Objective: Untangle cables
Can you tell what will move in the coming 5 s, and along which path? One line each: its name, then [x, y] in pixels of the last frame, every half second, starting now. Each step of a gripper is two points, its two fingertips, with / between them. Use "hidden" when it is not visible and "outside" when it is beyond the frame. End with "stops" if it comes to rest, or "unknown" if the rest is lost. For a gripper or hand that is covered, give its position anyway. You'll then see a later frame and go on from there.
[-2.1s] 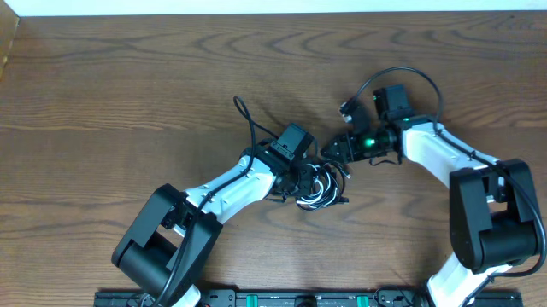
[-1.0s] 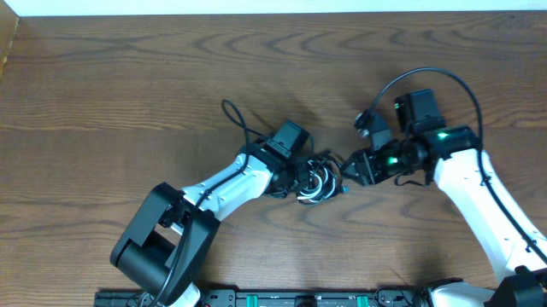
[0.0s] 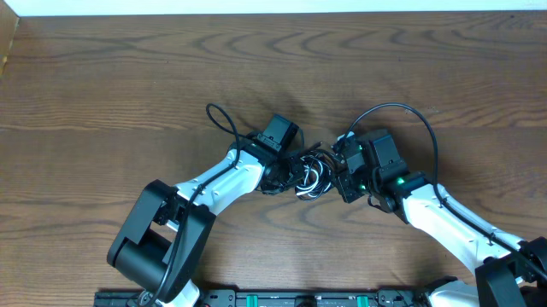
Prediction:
long black cable: [316, 171] [317, 170] [317, 169] [317, 169] [318, 169] [319, 169] [319, 169] [319, 169] [319, 169] [322, 166] [323, 161]
robot's left gripper: [297, 181]/[298, 180] [297, 181]/[299, 180] [298, 180]/[299, 179] [295, 176]/[296, 176] [291, 174]/[293, 173] [288, 173]/[290, 172] [288, 173]/[290, 172] [288, 173]/[290, 172] [288, 173]/[290, 172] [289, 173]/[291, 173] [273, 178]/[304, 169]
robot's right gripper: [330, 178]/[339, 173] [332, 177]/[340, 172] [330, 171]/[335, 168] [336, 176]/[336, 176] [347, 164]/[347, 164] [347, 143]/[371, 137] [330, 179]/[367, 171] [314, 189]/[342, 184] [329, 188]/[329, 188] [335, 157]/[335, 157] [344, 140]/[344, 140]

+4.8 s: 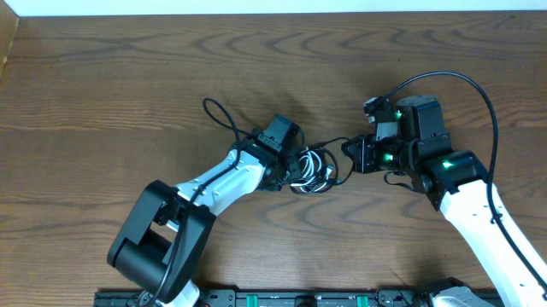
long black cable: [324, 164] [325, 154] [336, 137] [346, 122] [356, 118] [364, 120] [373, 123] [374, 133] [371, 141] [375, 143] [378, 144]
short black cable: [312, 173] [320, 168] [333, 157] [340, 150] [342, 150] [346, 153] [350, 155] stops
white cable: [313, 171] [319, 165] [332, 150] [339, 142] [341, 143] [346, 145] [350, 148] stops
robot's left gripper: [282, 176]/[296, 171] [269, 164]/[300, 155] [269, 151]/[301, 146] [292, 173]/[326, 173] [292, 187]/[324, 187] [288, 196]/[321, 195] stops
robot's right gripper: [343, 147]/[343, 147] [336, 120]/[336, 120] [351, 96]/[351, 96] [364, 86]/[364, 86] [397, 76]/[397, 76] [414, 85]/[414, 85] [429, 76]/[429, 76] [417, 89]/[417, 89] [412, 104]/[408, 110] [411, 107]/[402, 127] [438, 118]/[424, 141]

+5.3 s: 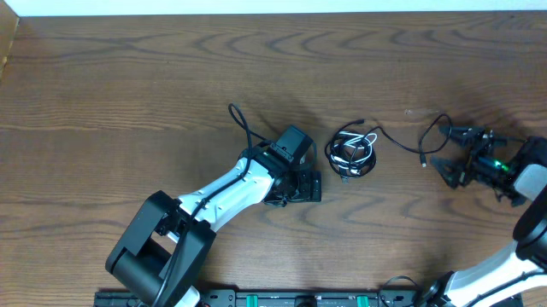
long black cable: [381, 144] [385, 144] [385, 144] [385, 144] [385, 144] [382, 139] [393, 115] [401, 119] [409, 129] [416, 139] [417, 141]
short black cable: [351, 156] [351, 156] [351, 156] [351, 156] [351, 157] [347, 158] [345, 161] [350, 163] [356, 164] [362, 166] [362, 167]
white cable: [353, 150] [353, 150] [353, 150] [352, 150] [351, 151] [349, 150] [355, 135] [367, 136] [380, 141] [393, 145] [394, 146]
robot's left gripper: [288, 196]/[320, 195] [288, 196]/[320, 195] [288, 195]/[320, 194] [288, 195]/[321, 194] [288, 195]/[321, 194] [288, 195]/[321, 194] [288, 195]/[321, 194] [288, 195]/[321, 194] [286, 197]/[318, 194] [306, 177]/[339, 170] [324, 176]/[356, 169]
robot's right gripper: [440, 130]/[433, 160] [460, 142]/[493, 171] [415, 112]/[455, 128] [355, 151]/[383, 157] [362, 168]/[366, 168] [380, 142]/[380, 142] [417, 101]/[417, 101] [496, 99]/[496, 99] [518, 106]/[518, 106] [493, 106]/[493, 106] [489, 106]/[489, 106]

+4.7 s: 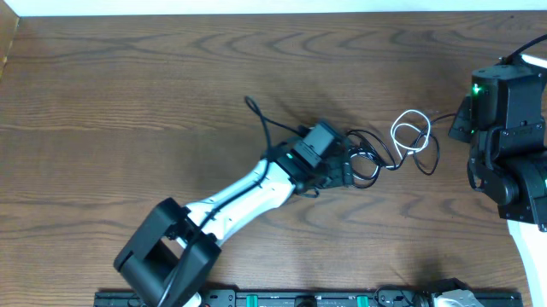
long black cable: [417, 141] [417, 141] [414, 142] [390, 138] [371, 135] [364, 138] [360, 139] [364, 138] [367, 137] [368, 138] [364, 132]
short black cable: [362, 166] [362, 167] [352, 171] [310, 170] [281, 171] [289, 176] [294, 179] [294, 179] [294, 179] [295, 180] [291, 174]
white cable: [395, 146] [394, 146] [389, 150] [357, 151] [331, 153] [324, 160] [320, 165] [320, 165] [319, 165] [317, 167] [313, 150]
robot's left gripper: [316, 177]/[350, 172] [329, 170]/[360, 163] [323, 171]/[337, 168] [279, 173]/[283, 172] [254, 170]/[255, 170] [267, 181]/[269, 180] [273, 185]/[277, 184] stops
robot's right gripper: [492, 106]/[492, 106] [487, 106]/[487, 106] [485, 106]/[485, 106] [475, 110]/[475, 110] [438, 123]/[438, 123] [393, 140]/[416, 142] [354, 141]/[378, 142] [329, 147]/[343, 146] [320, 159]/[333, 157] [326, 175]/[326, 175] [314, 143]/[314, 143]

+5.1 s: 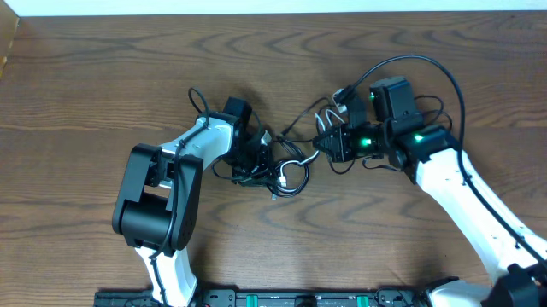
long black cable: [363, 130] [363, 115] [370, 110] [374, 114] [378, 124] [379, 146] [377, 167] [378, 166] [379, 165] [379, 164] [375, 160]
short black cable: [290, 173] [290, 171] [291, 171] [291, 167] [296, 168] [303, 177] [306, 184] [306, 185] [305, 185] [303, 185] [295, 179]
white cable: [312, 145] [320, 132] [330, 130] [337, 124] [342, 132] [335, 158] [322, 182] [321, 184] [318, 185] [315, 185] [304, 185]
robot's right gripper: [315, 142]/[315, 142] [334, 113]/[334, 113] [354, 100]/[354, 100] [361, 88]/[361, 88] [370, 97]/[370, 97] [368, 121]/[394, 132] [359, 139]/[388, 147] [317, 167]/[332, 165] [306, 182]/[321, 182] [300, 193]/[311, 193] [302, 192]/[312, 193]

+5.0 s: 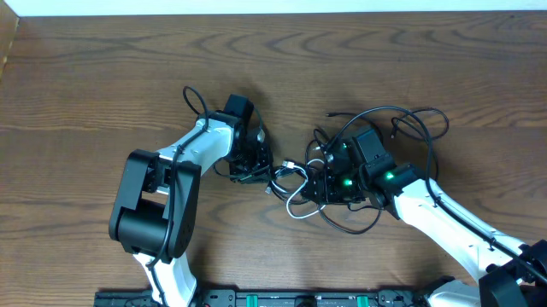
robot's left gripper: [268, 179]/[273, 178] [260, 184]/[270, 181] [251, 194]/[264, 190] [248, 198]/[258, 194] [263, 200]/[270, 197] [260, 191]/[270, 186] [267, 196]/[277, 192] [266, 198]/[271, 196] [269, 195]/[270, 194] stops

